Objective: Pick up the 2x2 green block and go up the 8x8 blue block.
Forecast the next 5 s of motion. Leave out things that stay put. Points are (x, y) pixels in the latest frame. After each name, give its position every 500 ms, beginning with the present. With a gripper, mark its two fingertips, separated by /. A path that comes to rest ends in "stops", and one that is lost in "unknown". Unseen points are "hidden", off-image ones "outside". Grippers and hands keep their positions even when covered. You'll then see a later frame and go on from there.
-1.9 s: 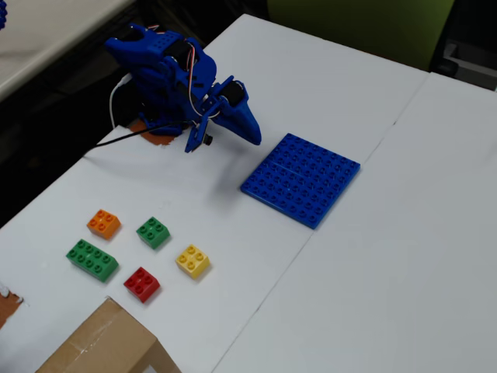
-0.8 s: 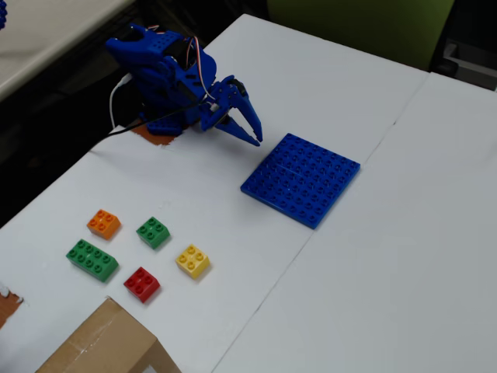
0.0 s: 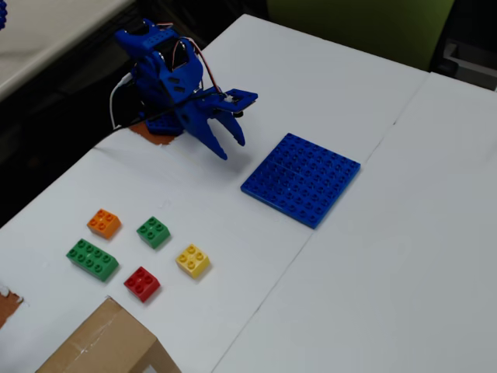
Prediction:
2x2 green block: (154, 232) (154, 232) (154, 232) (154, 232) (154, 232) (154, 232) (154, 233) (155, 228) (175, 202) (223, 153) (269, 110)
blue robot gripper: (226, 159)/(242, 145) (200, 137)/(220, 121) (166, 187)/(190, 170) (139, 225)/(167, 207) (134, 242)/(162, 224) (139, 244)/(165, 226) (143, 244)/(165, 228) (144, 237)/(163, 223) (164, 212)/(183, 197) (212, 163)/(228, 146) (258, 121)/(273, 103)

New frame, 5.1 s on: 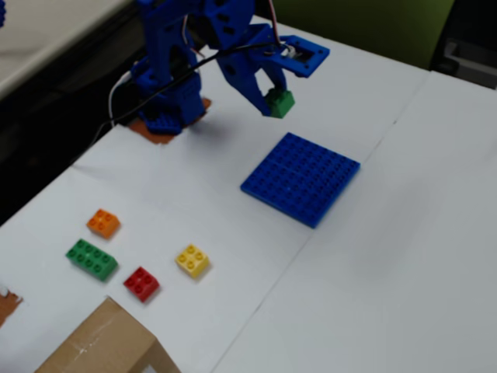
2x2 green block: (279, 103) (304, 104) (307, 112) (306, 115) stops
blue robot gripper: (267, 114)/(282, 96) (295, 117)/(306, 97) (296, 124)/(308, 105) stops

